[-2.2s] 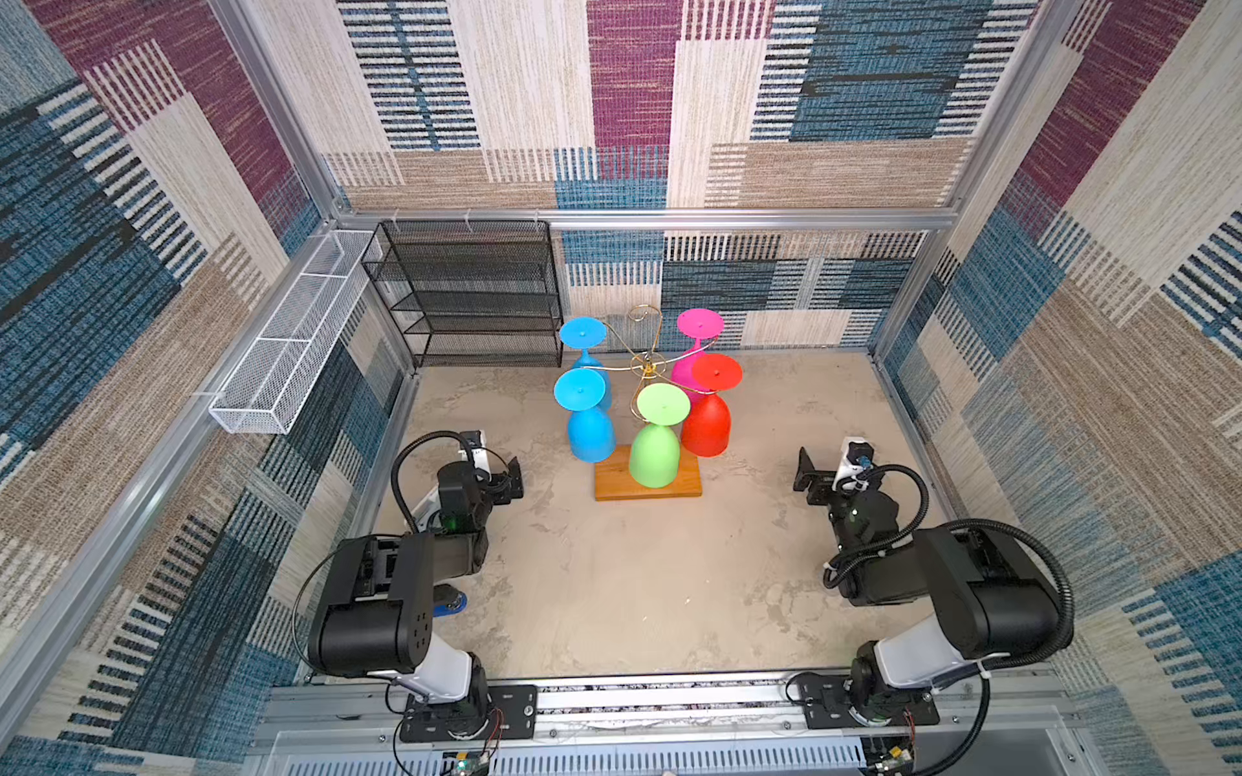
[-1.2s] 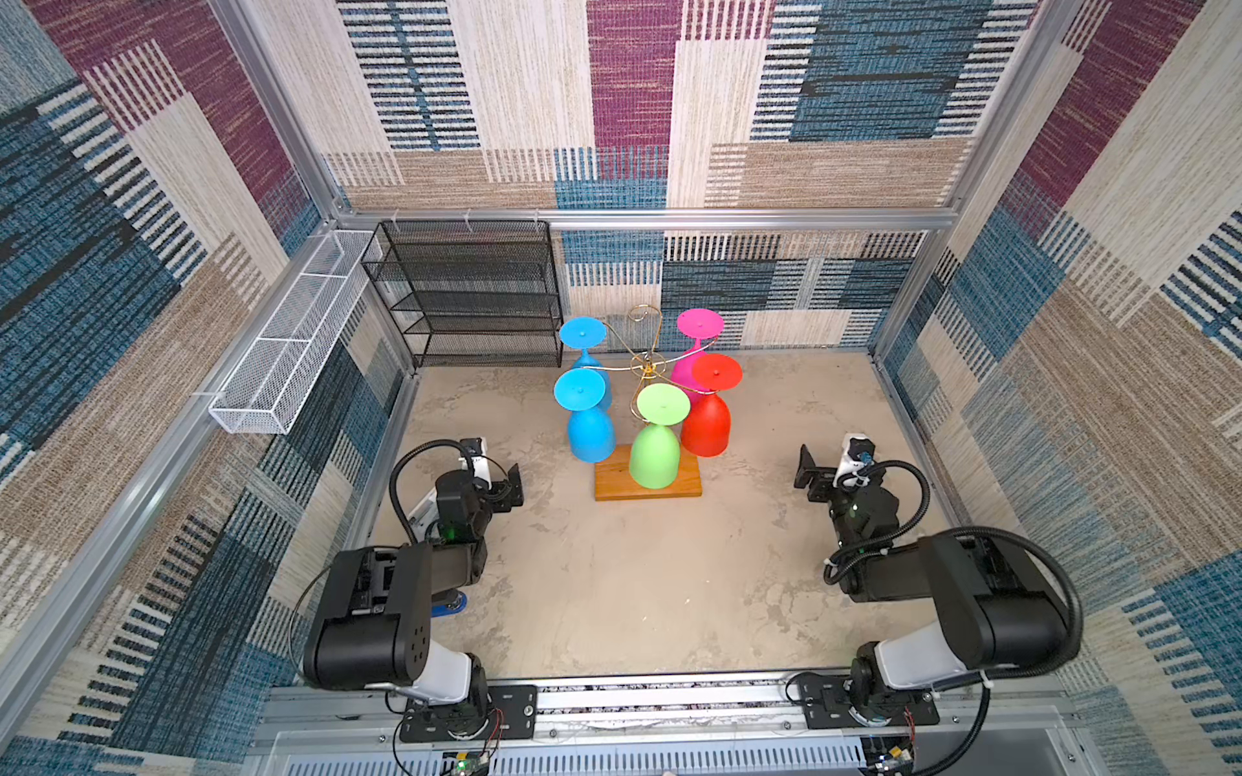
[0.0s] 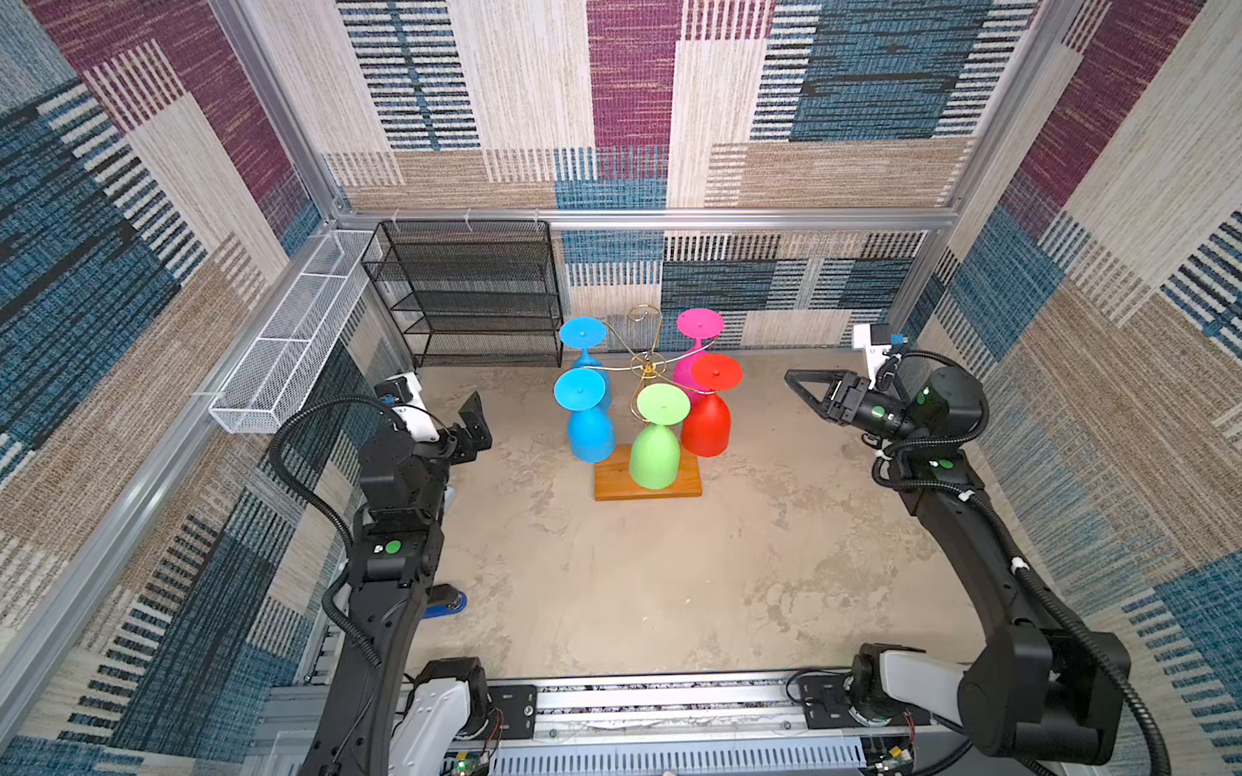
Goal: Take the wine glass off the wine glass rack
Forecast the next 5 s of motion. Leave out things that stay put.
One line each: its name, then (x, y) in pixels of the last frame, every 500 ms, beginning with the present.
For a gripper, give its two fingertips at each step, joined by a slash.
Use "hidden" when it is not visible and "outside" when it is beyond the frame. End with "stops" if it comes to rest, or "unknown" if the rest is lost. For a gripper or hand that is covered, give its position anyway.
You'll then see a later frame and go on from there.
robot's right gripper: (788, 374)/(788, 379) (757, 379)/(755, 386) (736, 368)/(735, 375) (727, 366)/(727, 370) (727, 364)/(727, 366) (729, 368)/(729, 370) (734, 371)/(734, 373) (723, 376)/(723, 377) (711, 368)/(711, 369) (712, 356)/(712, 357) (724, 355)/(724, 357)

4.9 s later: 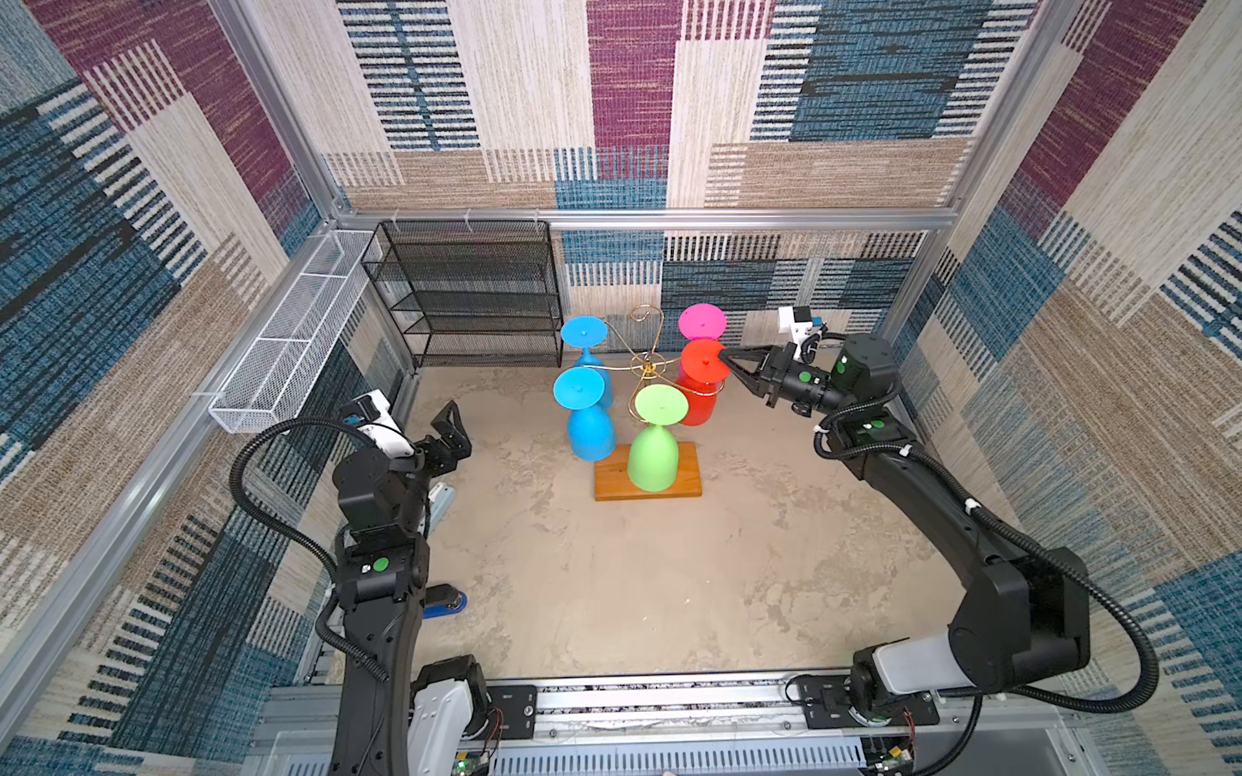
red wine glass: (701, 382) (733, 373) (785, 340) (780, 277) (724, 276) (683, 291) (671, 284) (662, 278) (660, 274) (659, 269) (655, 265)
robot's left gripper: (401, 423)/(452, 404) (401, 424)/(451, 404) (421, 379)/(460, 366) (564, 319)/(578, 320) (646, 299)/(656, 303) (662, 298)/(670, 301) (669, 291)/(670, 291) (648, 261)/(648, 261) (646, 256)/(646, 255) (644, 252)/(644, 251) (638, 248)/(638, 247)
robot's right gripper: (720, 354)/(720, 355) (748, 359)/(748, 361) (808, 330)/(808, 332) (800, 270)/(801, 269) (743, 272)/(744, 271) (703, 289)/(703, 288) (691, 287)/(691, 286) (717, 338)/(761, 305) (685, 323)/(731, 274) (647, 304)/(690, 257) (632, 291)/(672, 252)

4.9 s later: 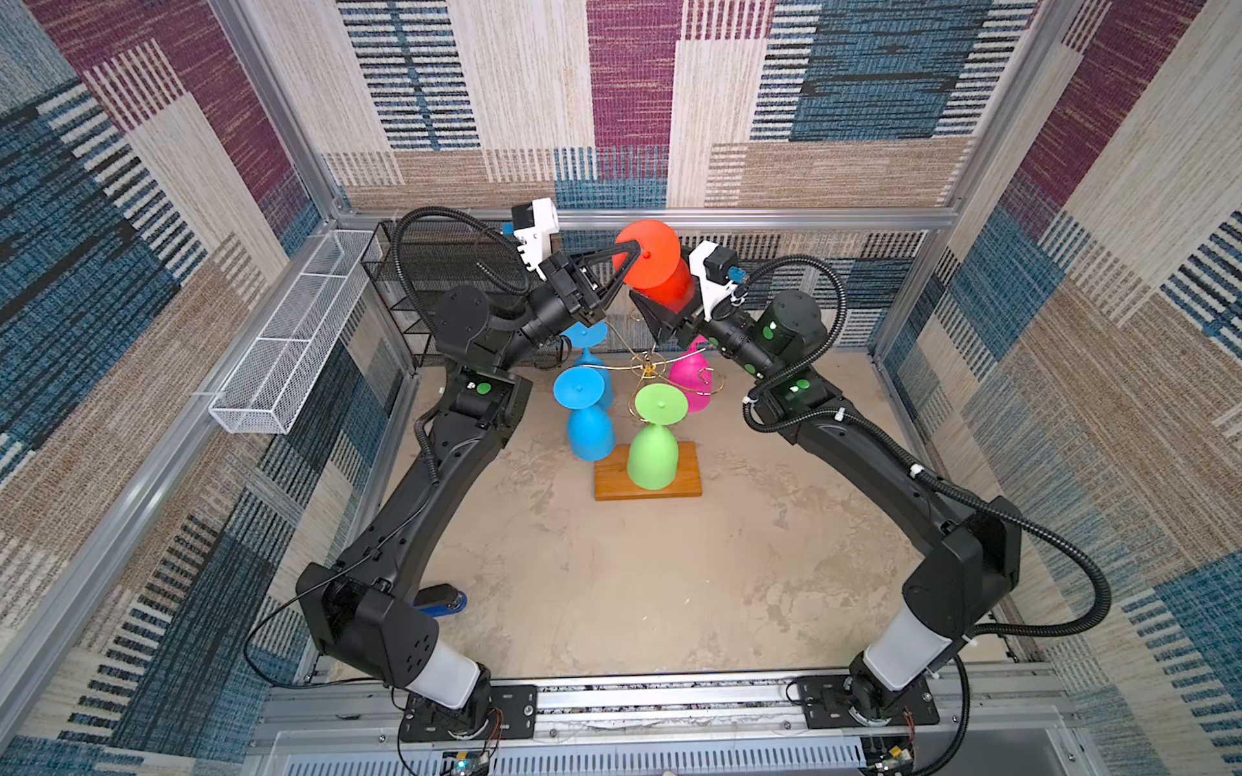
red wine glass: (654, 266) (660, 262) (683, 254) (693, 269) (683, 293) (668, 312) (661, 324) (659, 323) (660, 316) (633, 300) (625, 298)
robot's left gripper: (639, 247)/(638, 246) (639, 248)/(637, 242) (613, 241)/(613, 233) (597, 240)/(626, 266) (613, 233)/(639, 271) (627, 247)/(645, 282) (632, 256)/(644, 281) (636, 275)/(637, 276) (621, 264)/(623, 267) (571, 249)/(573, 251) (559, 273)/(560, 274)
robot's right gripper: (632, 291)/(675, 249) (634, 292)/(671, 257) (655, 280)/(692, 253) (671, 303)/(707, 278) (664, 328)/(696, 304) (648, 339)/(678, 314) (641, 352)/(669, 327) (639, 353)/(667, 328) (643, 356)/(681, 320) (694, 355)/(736, 314) (697, 341)/(721, 314)

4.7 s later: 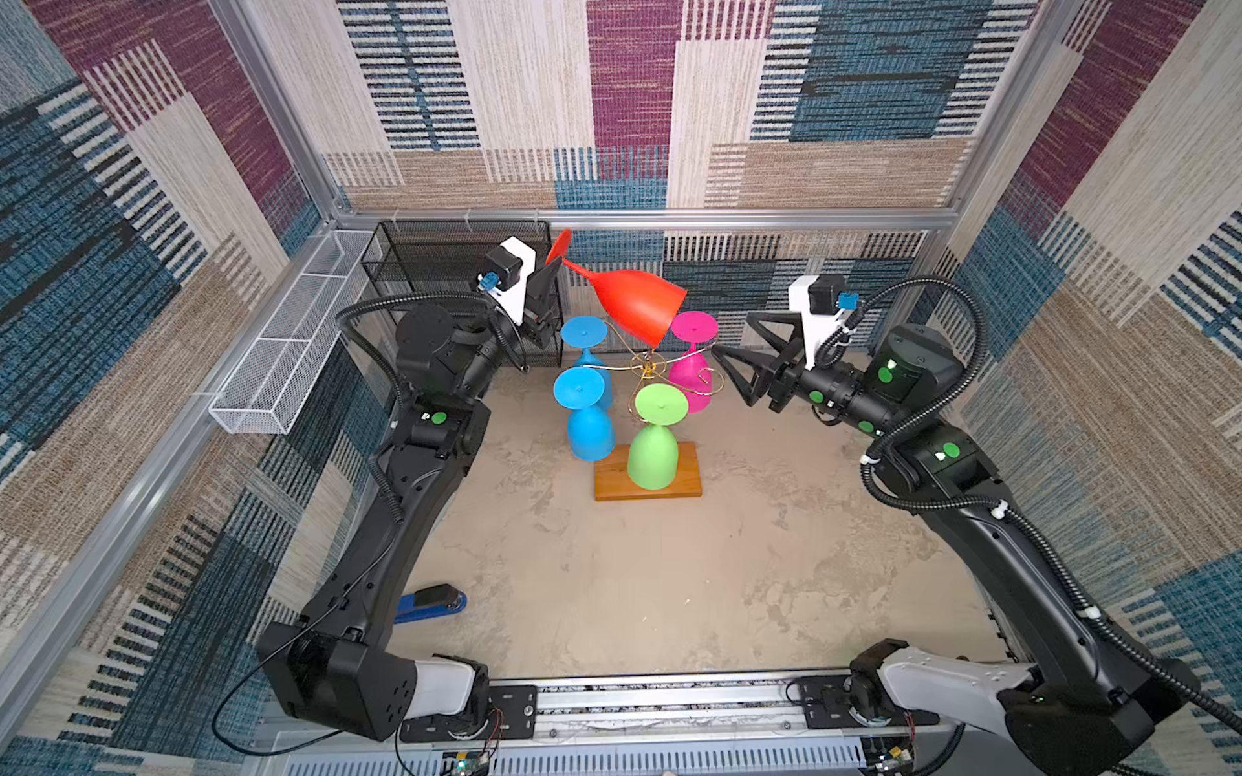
red wine glass: (623, 293) (627, 301) (630, 309) (653, 301) (705, 267) (755, 239) (764, 306) (753, 380) (741, 400) stops
robot's left gripper: (559, 257)/(561, 258) (561, 275)/(563, 276) (566, 279)/(568, 280) (565, 281)/(567, 282) (527, 274)/(565, 290) (451, 321)/(500, 327) (411, 362)/(462, 356) (413, 371)/(463, 364) stops
robot's right gripper: (712, 349)/(745, 318) (687, 335)/(709, 309) (672, 316)/(683, 302) (671, 306)/(672, 304) (708, 258)/(710, 257) (795, 242)/(798, 242) (796, 316)/(799, 316) (777, 374)/(780, 373) (764, 390)/(766, 390) (761, 398)/(763, 398) (755, 389)/(768, 386)

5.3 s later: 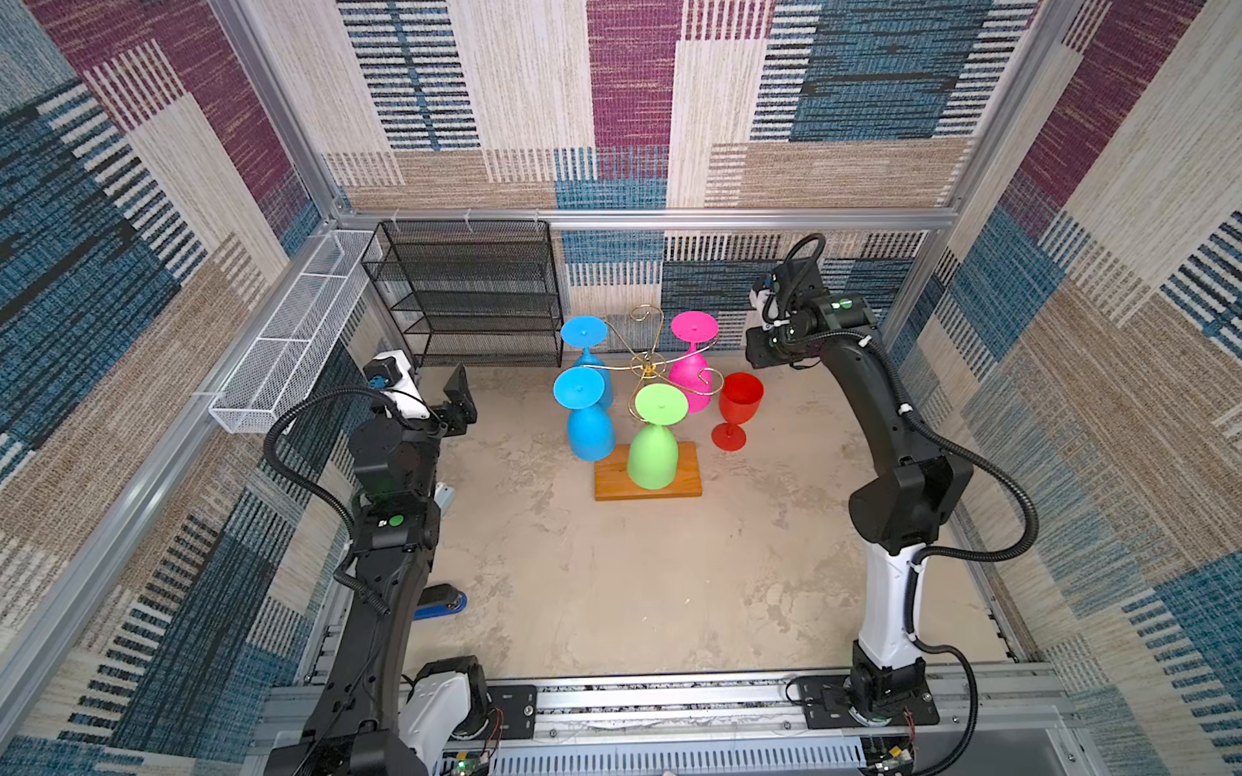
pink wine glass: (693, 363) (693, 363) (693, 363) (693, 363) (693, 363) (693, 361) (704, 339) (702, 339) (701, 338) (701, 338) (710, 340)
robot's right gripper: (748, 357)/(769, 353) (746, 328)/(773, 329) (719, 314)/(736, 316) (696, 312)/(711, 314) (695, 320)/(704, 320) (699, 318)/(705, 319) (702, 311)/(704, 311) (699, 313)/(700, 313) (699, 310)/(700, 310) (703, 307)/(704, 307) (716, 308)/(717, 308)

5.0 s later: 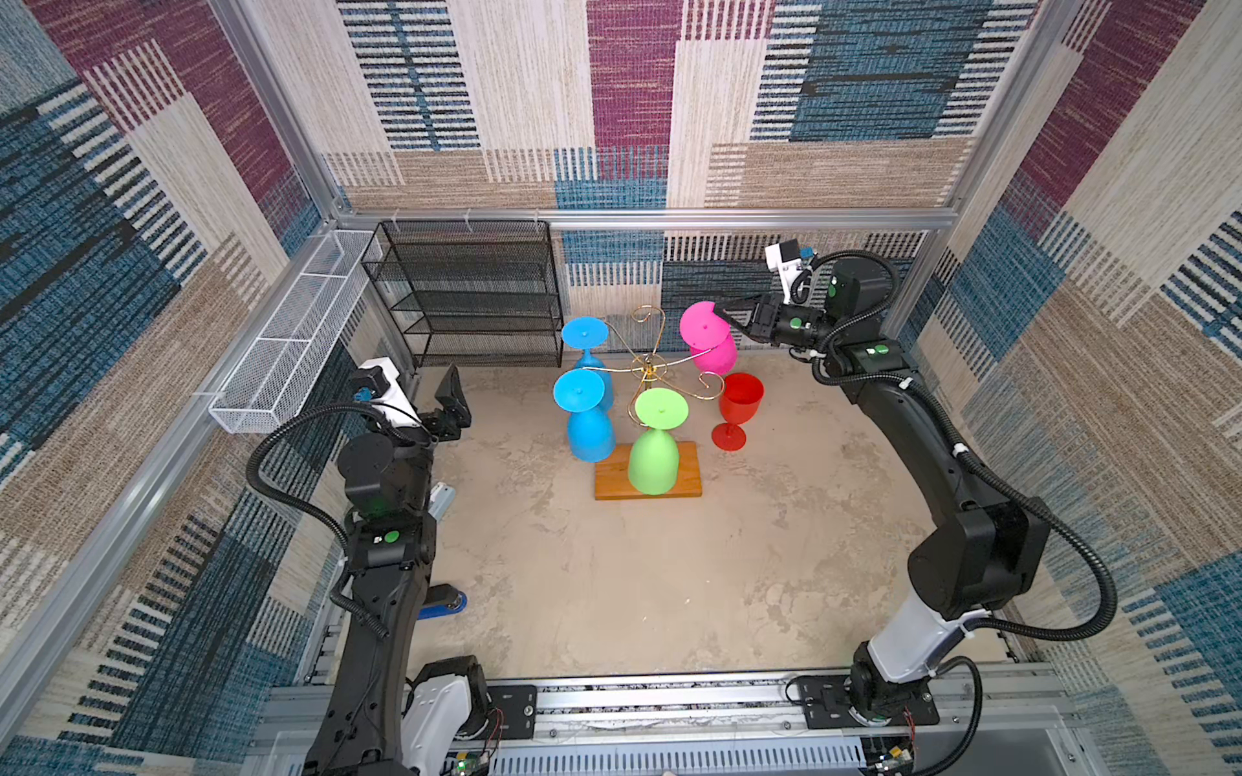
pink wine glass: (710, 339) (712, 345) (710, 351) (703, 351) (686, 348) (681, 333) (693, 304) (733, 277) (746, 268) (730, 277) (695, 288)
robot's left gripper: (403, 374)/(453, 367) (403, 375)/(453, 368) (403, 374)/(453, 368) (403, 374)/(452, 368) (402, 374)/(452, 368) (402, 375)/(452, 368) (401, 374)/(451, 368) (441, 332)/(477, 338) (568, 305)/(585, 322) (646, 297)/(655, 310) (672, 299)/(678, 311)
robot's right gripper: (715, 308)/(716, 308) (721, 312)/(721, 313) (722, 318)/(722, 318) (712, 320)/(713, 321) (697, 317)/(697, 317) (691, 302)/(692, 303) (700, 269)/(701, 269) (743, 250)/(744, 250) (765, 244)/(767, 243) (744, 260)/(745, 259) (712, 275)/(713, 273)

